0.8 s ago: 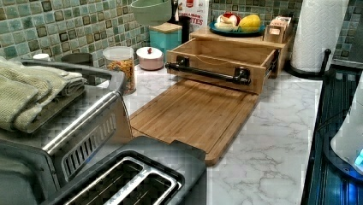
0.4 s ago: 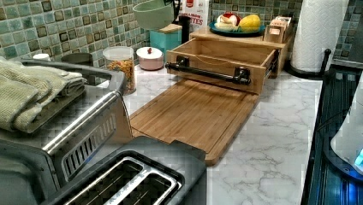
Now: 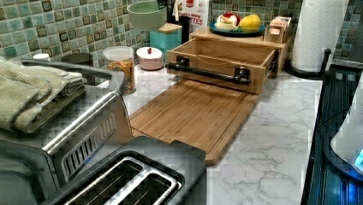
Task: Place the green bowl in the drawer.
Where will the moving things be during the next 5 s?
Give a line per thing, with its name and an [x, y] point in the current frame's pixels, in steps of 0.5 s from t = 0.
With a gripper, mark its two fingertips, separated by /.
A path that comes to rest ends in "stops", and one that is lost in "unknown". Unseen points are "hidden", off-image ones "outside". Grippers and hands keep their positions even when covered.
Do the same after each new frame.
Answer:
green bowl: [147, 15] [175, 18] [198, 20] [212, 20] [215, 29] [217, 44] [223, 59] [227, 65] stops
black robot gripper: [162, 9]/[167, 11] [188, 13]/[193, 16] [209, 16]/[214, 20] [223, 19]/[228, 24] [226, 31]/[229, 36] [228, 47]/[232, 51] [235, 59]/[239, 62] [232, 62]/[248, 64] [227, 61]/[253, 64] stops

